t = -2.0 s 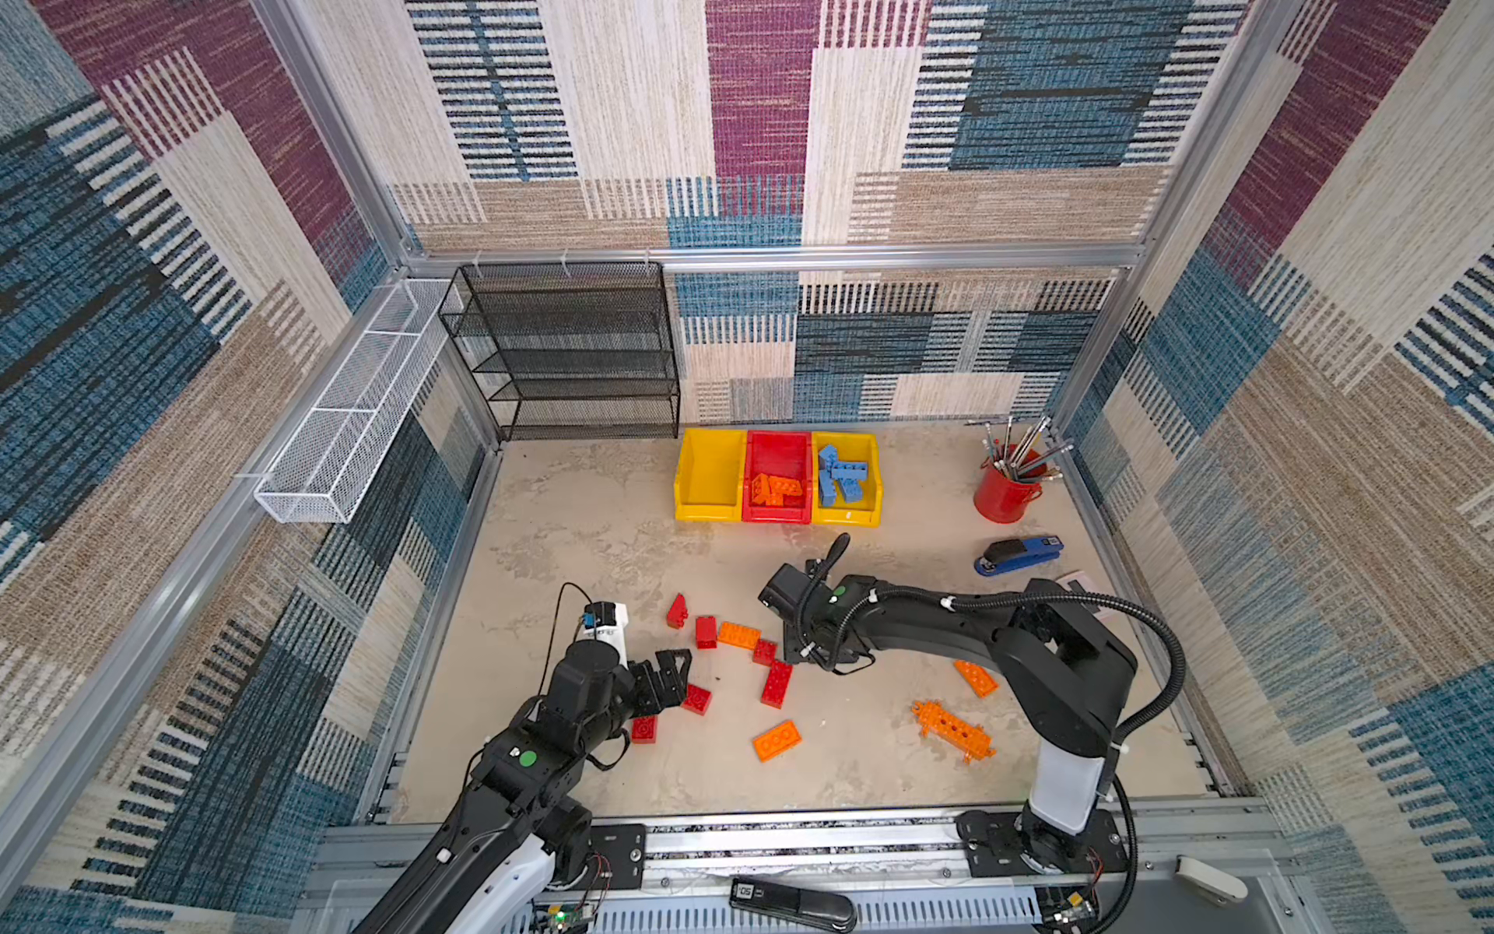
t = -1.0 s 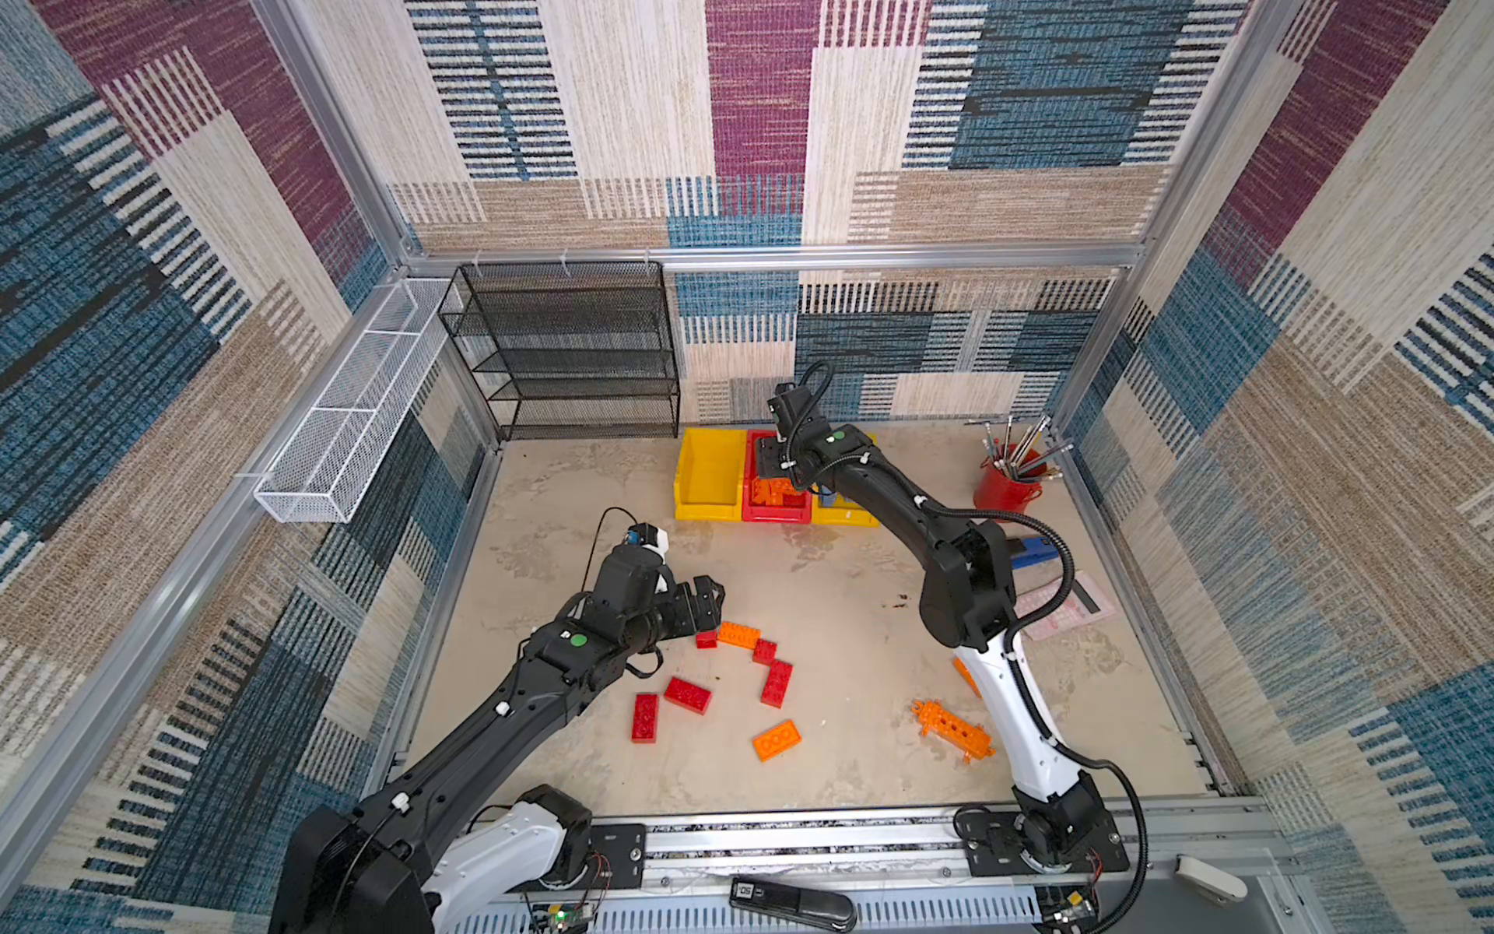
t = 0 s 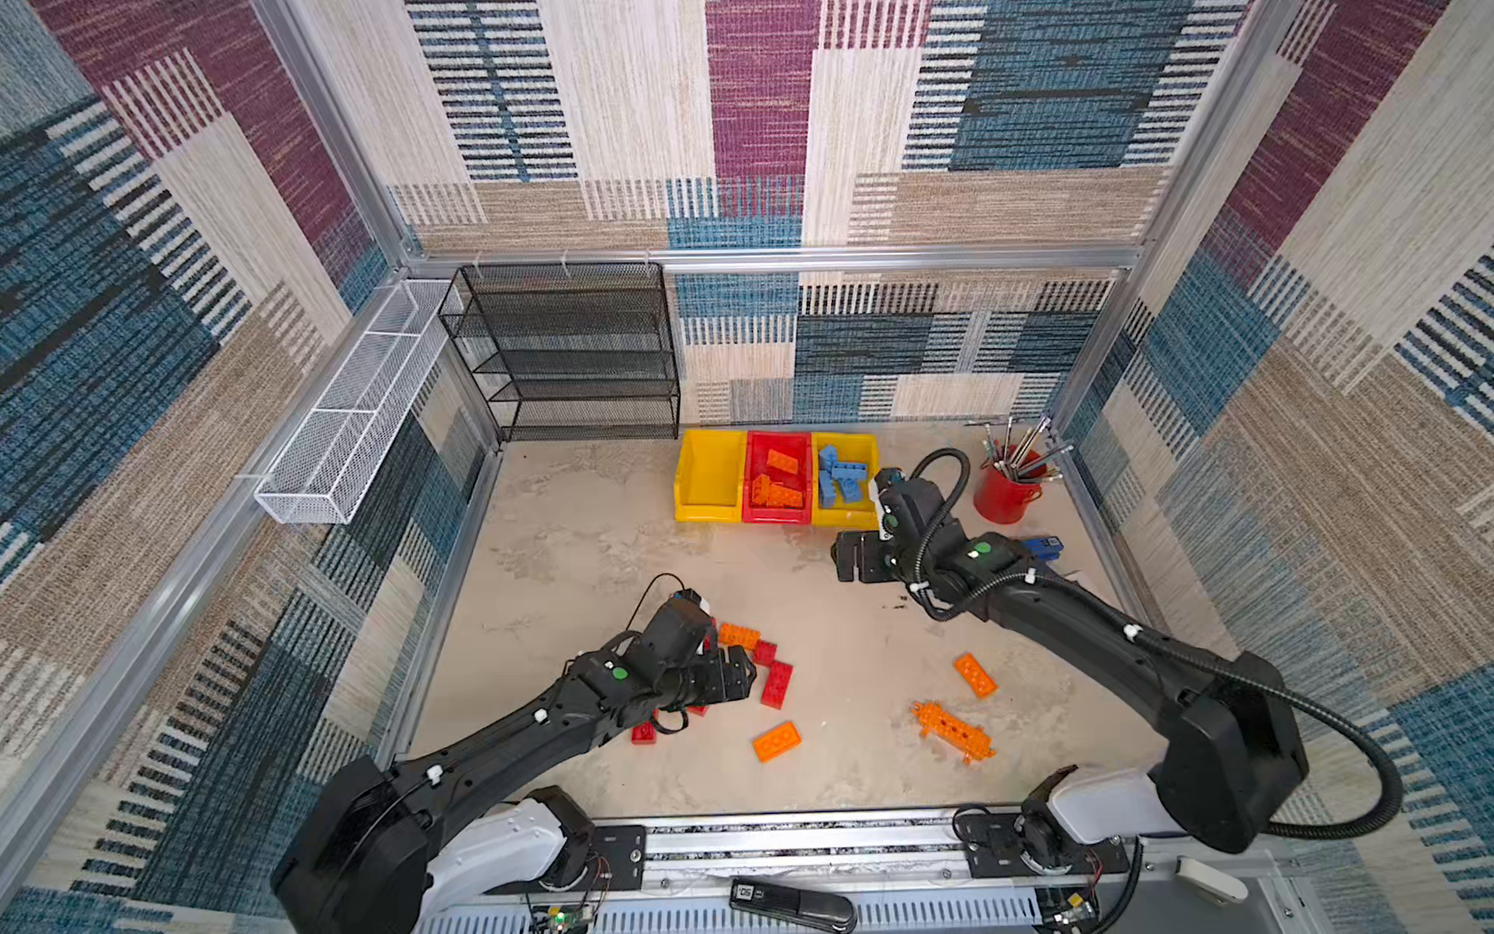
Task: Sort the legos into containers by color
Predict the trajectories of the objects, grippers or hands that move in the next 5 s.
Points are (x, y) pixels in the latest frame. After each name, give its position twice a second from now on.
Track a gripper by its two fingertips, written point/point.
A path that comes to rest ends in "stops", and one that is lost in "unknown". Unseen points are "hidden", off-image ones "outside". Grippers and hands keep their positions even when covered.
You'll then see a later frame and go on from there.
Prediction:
orange lego brick: (738, 635) hidden hidden (741, 652) (733, 654) (733, 654) hidden hidden (733, 661) (756, 589) (772, 517)
left gripper: (749, 654)/(745, 696) (754, 622)/(759, 658) (754, 605)/(770, 632) (743, 627)/(773, 640) (724, 647)/(749, 663) (726, 647)/(754, 665) (719, 656)/(747, 672) (714, 656)/(740, 675) (721, 654)/(745, 668) (745, 584)/(770, 596) (761, 511)/(786, 520)
right gripper: (838, 537)/(840, 579) (848, 539)/(854, 582) (859, 540)/(866, 584) (866, 541)/(874, 586) (868, 539)/(878, 584) (866, 537)/(878, 581) (866, 539)/(878, 584) (864, 542)/(878, 586) (866, 542)/(882, 588) (874, 543)/(889, 590) (879, 544)/(892, 591)

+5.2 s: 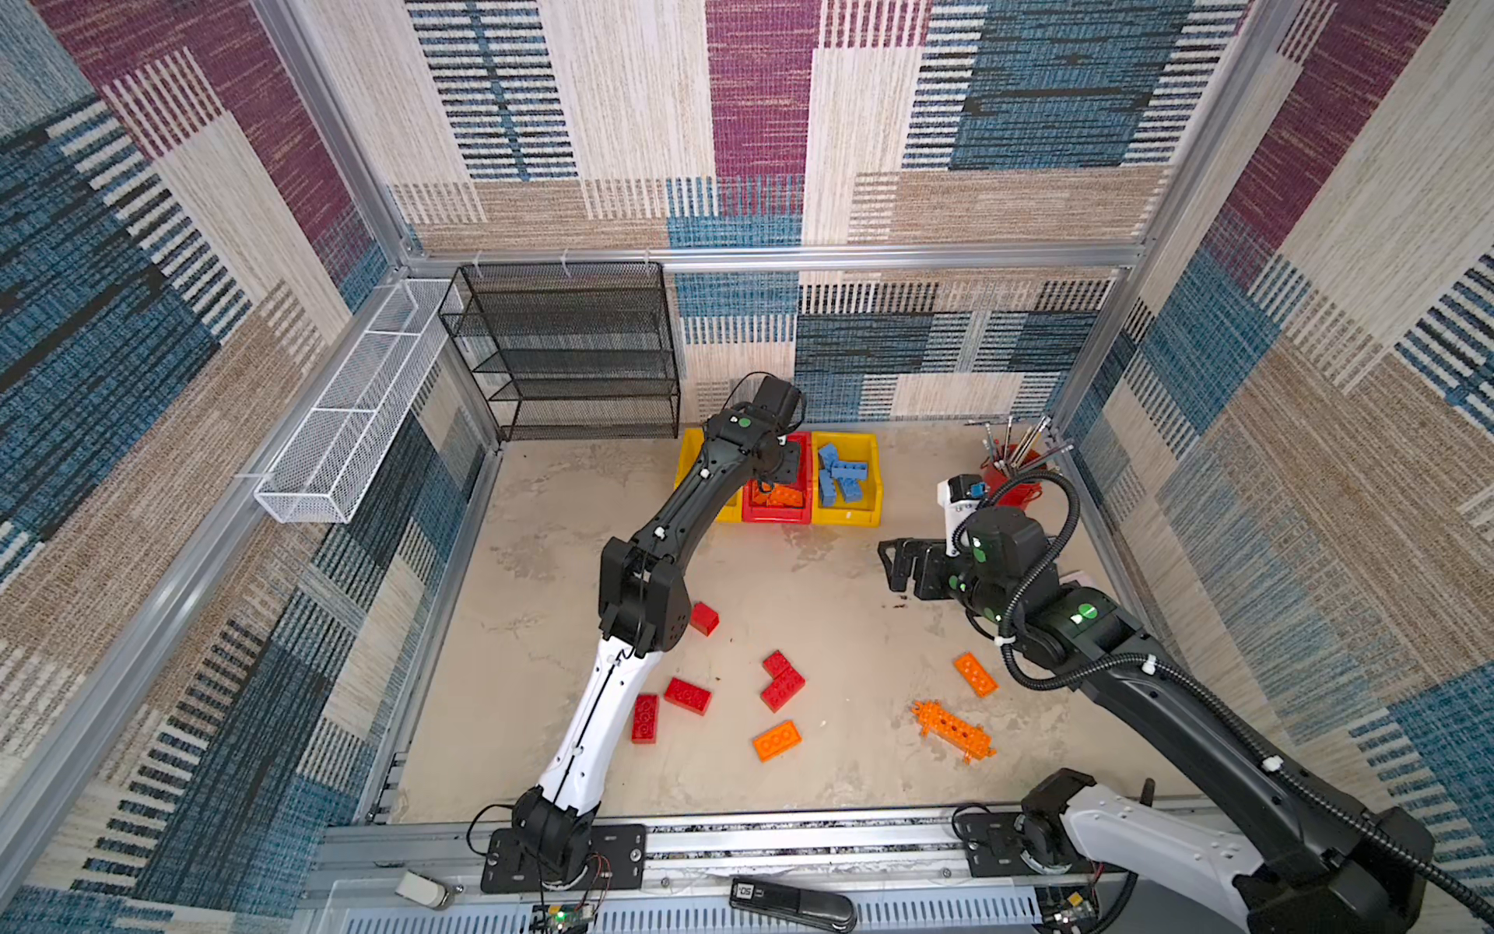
orange lego brick: (775, 740) (775, 740) (775, 740) (775, 740) hidden hidden hidden hidden (777, 481) hidden (775, 481)
left gripper: (766, 476)/(791, 483) (791, 478)/(793, 511) (794, 630)/(777, 673) (787, 712)/(764, 756) (790, 732)/(770, 769) (799, 718)/(780, 749) (799, 643)/(791, 669) (777, 482)/(801, 493) (780, 475)/(799, 492) (814, 492)/(807, 531) (766, 593)/(756, 642)
right gripper: (880, 544)/(892, 591) (890, 564)/(892, 608) (890, 571)/(888, 616) (889, 572)/(896, 615) (895, 580)/(905, 622) (901, 584)/(910, 626) (898, 578)/(908, 621) (884, 557)/(894, 601) (895, 555)/(896, 597) (914, 590)/(915, 631) (929, 635)/(973, 679)

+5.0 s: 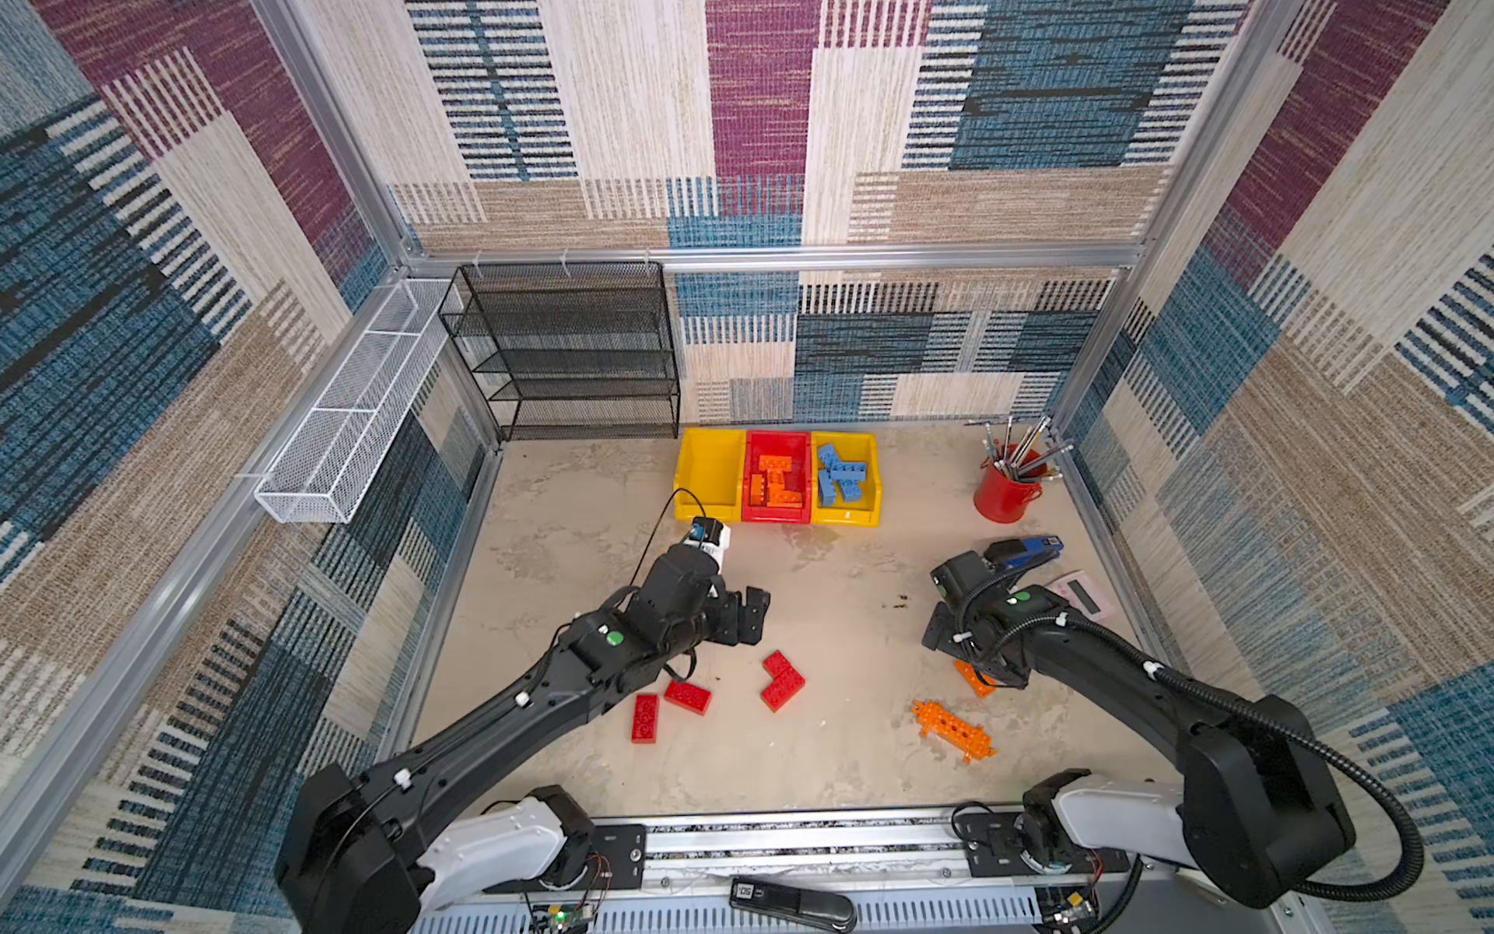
orange lego brick: (973, 675) hidden hidden (917, 630) hidden hidden hidden (775, 480) stops
left gripper: (766, 593)/(756, 642) (747, 614)/(735, 665) (741, 622)/(727, 675) (736, 623)/(724, 677) (737, 627)/(724, 681) (738, 630)/(726, 682) (735, 611)/(728, 662) (731, 596)/(728, 648) (722, 608)/(716, 661) (741, 634)/(725, 685) (749, 640)/(728, 691)
right gripper: (929, 635)/(973, 679) (931, 670)/(987, 710) (905, 640)/(935, 658) (893, 621)/(921, 638) (900, 617)/(910, 635) (867, 565)/(872, 586) (813, 507)/(819, 528) (772, 465)/(779, 489) (779, 467)/(784, 500) (866, 588)/(863, 630) (900, 657)/(912, 695)

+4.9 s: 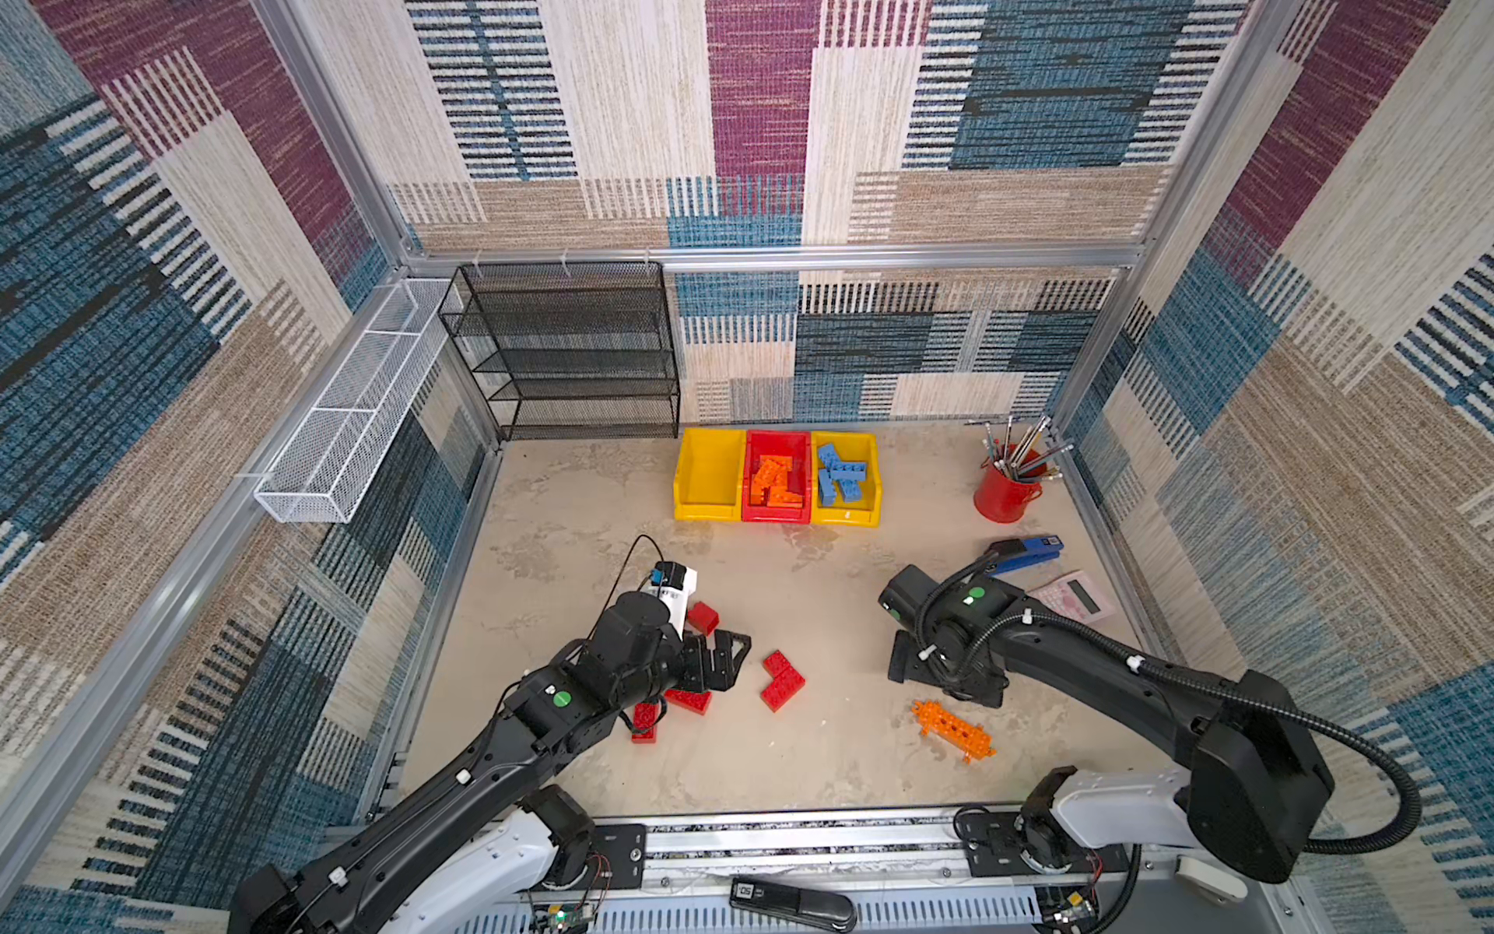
long orange lego piece: (952, 729) (955, 733) (896, 685) (837, 636) (831, 633) (831, 633) (831, 633) (833, 631) (788, 526) (786, 486) (788, 480)
left gripper: (749, 637)/(728, 689) (749, 647)/(726, 698) (747, 647)/(724, 698) (745, 647)/(721, 698) (738, 644)/(717, 698) (737, 644)/(717, 698) (735, 640)/(717, 696) (731, 640)/(712, 696) (726, 629)/(712, 683) (718, 609)/(712, 663) (714, 598)/(713, 650)
right gripper: (899, 637)/(894, 679) (903, 710)/(962, 738) (853, 661)/(900, 684) (802, 613)/(837, 629) (810, 591)/(822, 626) (812, 611)/(832, 645) (819, 621)/(838, 649) (822, 630)/(842, 643) (780, 534)/(801, 546) (775, 482)/(796, 487) (772, 463)/(787, 483)

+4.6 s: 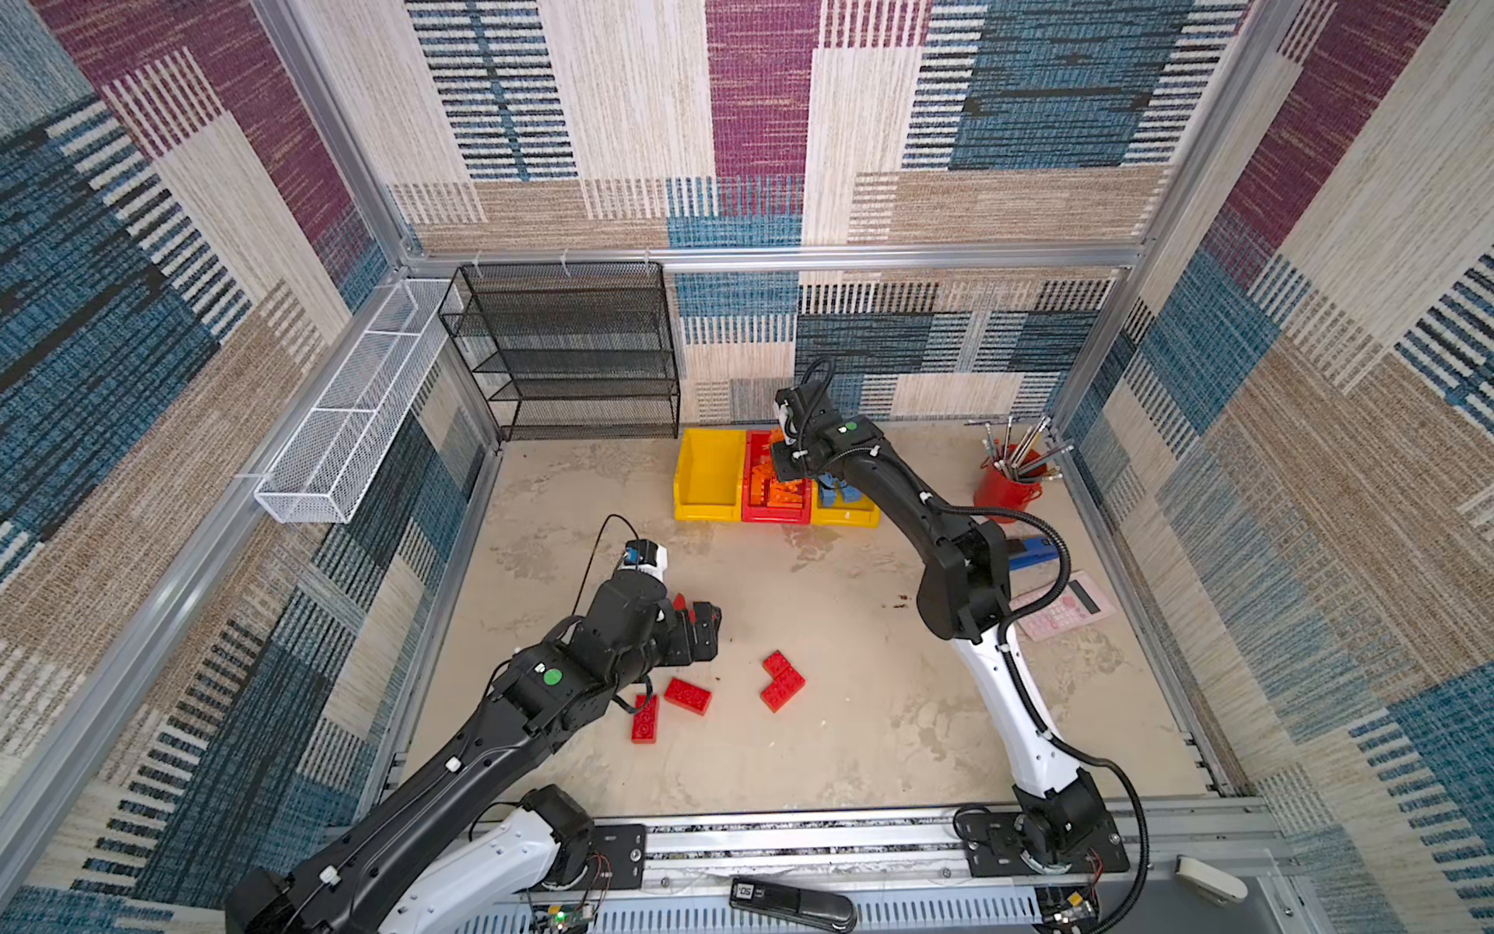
small red sloped lego: (677, 612) hidden hidden hidden hidden hidden hidden hidden hidden hidden (726, 472)
left gripper: (717, 605)/(712, 658) (714, 597)/(714, 647) (703, 595)/(705, 640) (675, 598)/(684, 633) (668, 605)/(689, 623) (670, 605)/(689, 618) (679, 562)/(698, 573) (707, 491)/(727, 500) (718, 464)/(737, 475) (724, 474)/(733, 504) (721, 576)/(729, 612)
right gripper: (775, 472)/(796, 476) (772, 461)/(785, 484) (810, 516)/(826, 551) (836, 556)/(864, 595) (840, 558)/(868, 598) (840, 558)/(870, 600) (844, 556)/(873, 598) (849, 558)/(877, 602) (845, 557)/(873, 601) (843, 558)/(871, 600) (833, 576)/(862, 619)

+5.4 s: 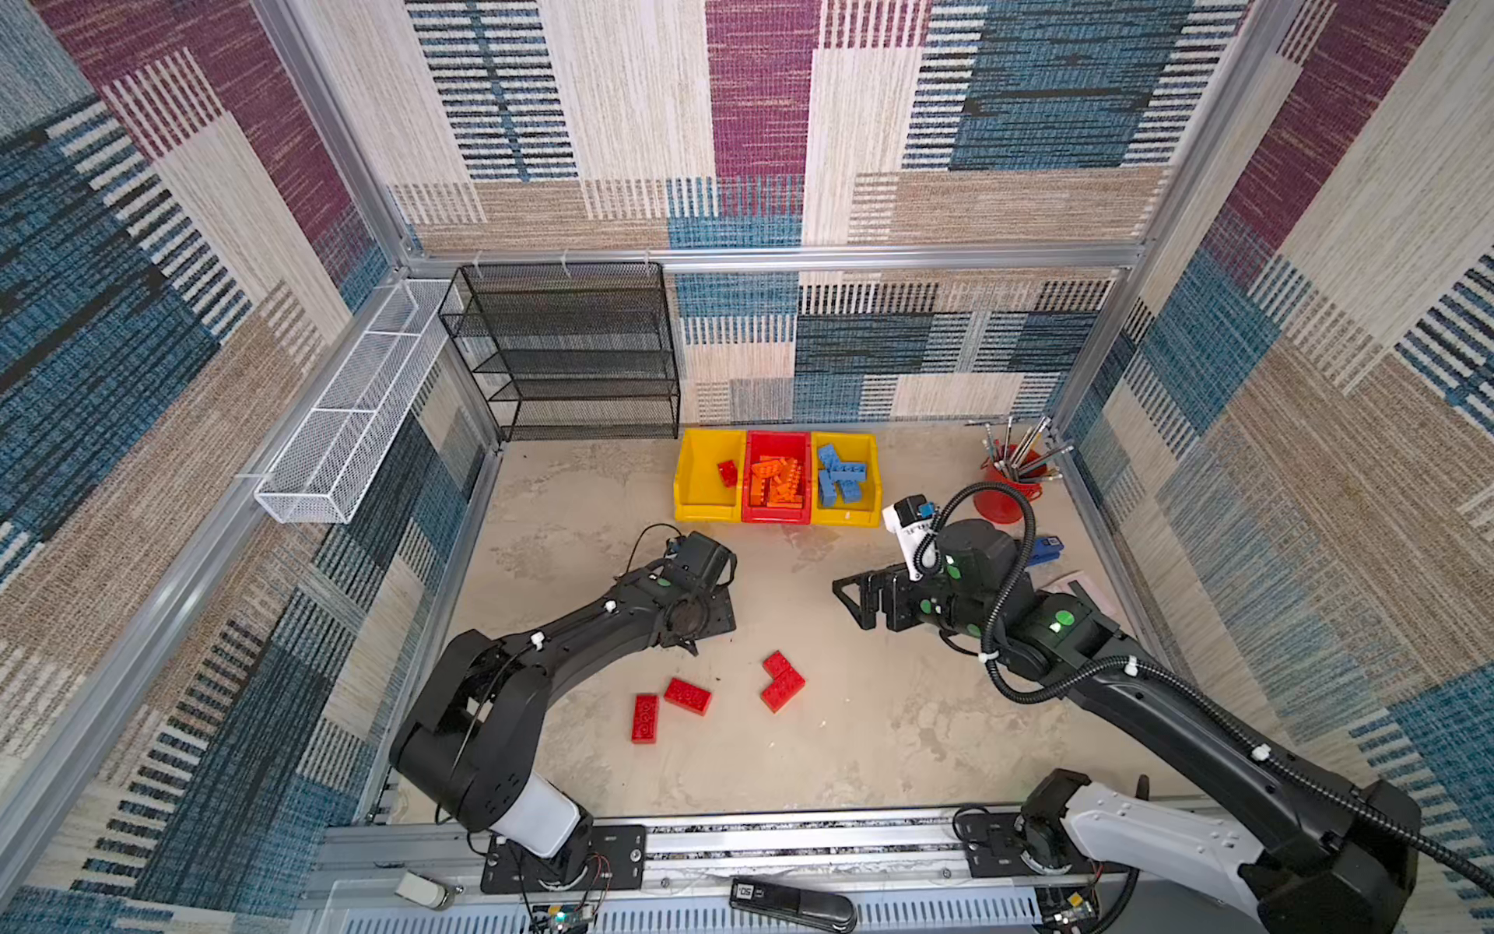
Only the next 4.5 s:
short red lego brick: hidden (705, 619) (712, 593) hidden (707, 476) stops
left gripper: (703, 602)/(724, 630) (696, 614)/(721, 621) (701, 588)/(727, 592) (707, 490)/(731, 495) (700, 469)/(728, 472) (724, 439)/(728, 476) (724, 593)/(721, 637) (716, 627)/(711, 668) (707, 661)/(702, 699) (703, 682)/(696, 717)
right gripper: (833, 584)/(864, 628) (831, 584)/(859, 628) (829, 578)/(857, 623) (829, 572)/(857, 616) (826, 567)/(852, 609) (822, 560)/(847, 602) (822, 572)/(852, 616) (826, 577)/(858, 622) (831, 583)/(865, 627) (833, 586)/(868, 630)

